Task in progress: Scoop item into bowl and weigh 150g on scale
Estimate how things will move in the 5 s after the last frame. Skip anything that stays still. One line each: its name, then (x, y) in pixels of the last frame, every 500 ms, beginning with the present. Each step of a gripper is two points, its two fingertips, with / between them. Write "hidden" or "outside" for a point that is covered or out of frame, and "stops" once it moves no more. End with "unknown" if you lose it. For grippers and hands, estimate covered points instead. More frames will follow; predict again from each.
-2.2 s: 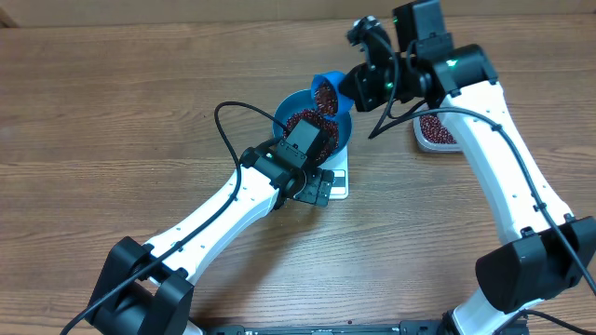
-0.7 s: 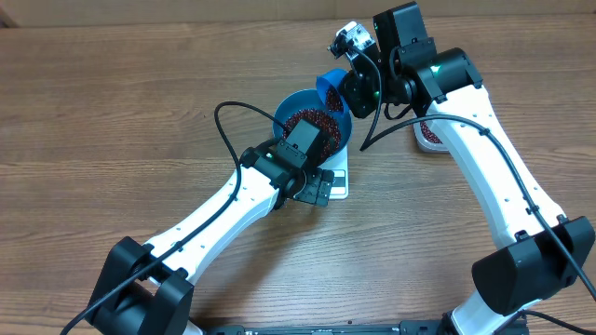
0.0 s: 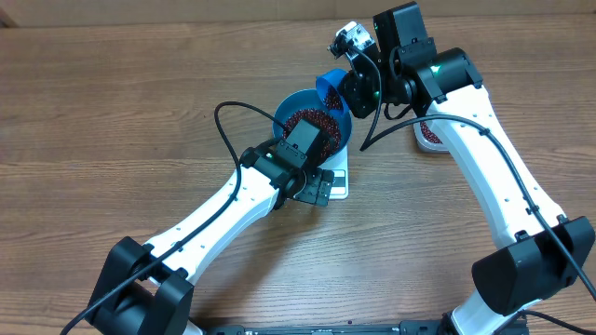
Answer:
robot's right gripper: (343, 90)/(343, 90) (343, 90)/(343, 90) (343, 90)/(343, 90) (342, 91)/(342, 91) (343, 90)/(343, 90) (342, 90)/(342, 90) (358, 77)/(358, 77) stops

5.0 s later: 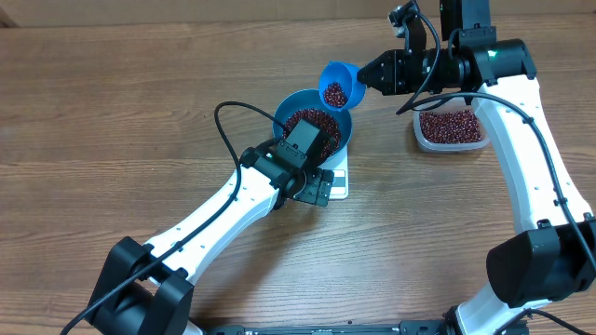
blue scoop: (343, 86) (359, 87) (373, 87) (343, 98) (341, 87) (340, 86) (340, 84) (340, 84) (341, 86) (341, 87) (370, 88)
robot's right gripper: (362, 77)/(362, 77) (386, 77)/(386, 77) (392, 80)/(392, 80) (355, 91)/(355, 91) (349, 85)/(349, 85) stops

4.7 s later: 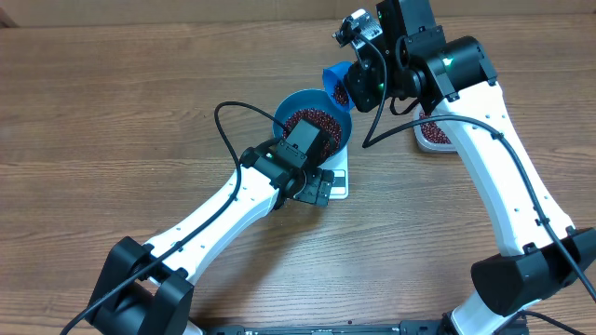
blue scoop: (341, 87) (389, 90) (437, 93) (476, 107) (481, 112) (482, 110) (432, 99) (376, 95) (329, 94) (323, 103) (321, 114)
robot's right gripper: (350, 84)/(350, 83) (349, 83)/(349, 83) (434, 74)/(434, 74) (484, 97)/(484, 97) (476, 98)/(476, 98) (478, 92)/(478, 92) (439, 90)/(440, 90) (383, 60)/(383, 60) (337, 95)/(337, 95) (334, 101)/(334, 101) (331, 114)/(331, 113)

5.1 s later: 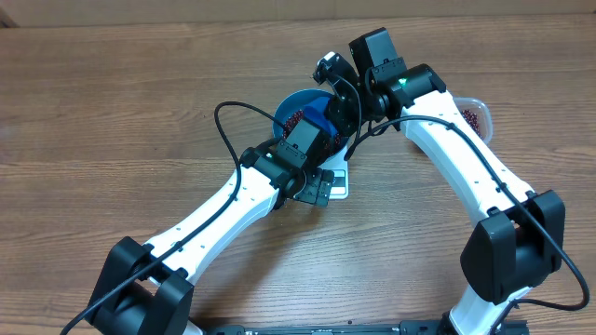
blue scoop: (319, 116) (314, 117) (314, 114) (319, 110) (316, 111) (312, 115) (308, 119) (305, 116) (305, 103) (311, 88) (321, 78)
robot's right gripper: (328, 115)/(328, 115) (321, 115)/(321, 115) (323, 111)/(323, 111) (329, 107)/(329, 107) (325, 111)/(325, 110) (326, 118)/(327, 118) (323, 131)/(323, 130) (320, 133)/(321, 132) (328, 114)/(328, 114) (337, 87)/(337, 87) (340, 88)/(340, 88)

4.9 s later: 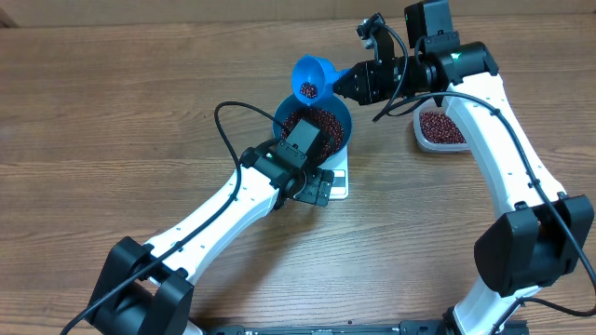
blue scoop: (316, 79) (341, 73) (366, 66) (369, 65) (357, 68) (344, 70) (339, 72) (336, 73) (332, 74) (329, 75) (336, 71)
robot's right gripper: (338, 88)/(338, 88) (351, 61)/(351, 61) (384, 78)/(384, 78) (368, 81)/(368, 81) (360, 81)/(360, 81) (358, 84)/(358, 84) (360, 83)/(360, 83) (352, 87)/(352, 87) (348, 89)/(348, 89) (344, 87)/(344, 87) (352, 83)/(352, 83)

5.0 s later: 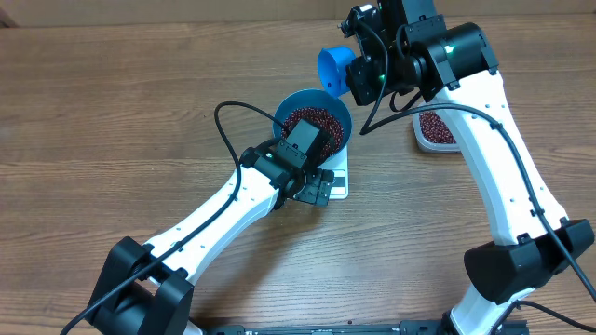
blue scoop: (336, 71) (336, 72) (374, 66) (432, 87) (456, 107) (456, 114) (455, 122) stops
robot's right gripper: (352, 83)/(352, 83) (352, 83)/(352, 83) (388, 75)/(388, 75) (462, 88)/(463, 88) (453, 109)/(474, 116) (446, 102)/(484, 113) (464, 87)/(506, 102) (470, 66)/(511, 81) (491, 112)/(535, 131) (469, 97)/(507, 118) (458, 92)/(494, 114)

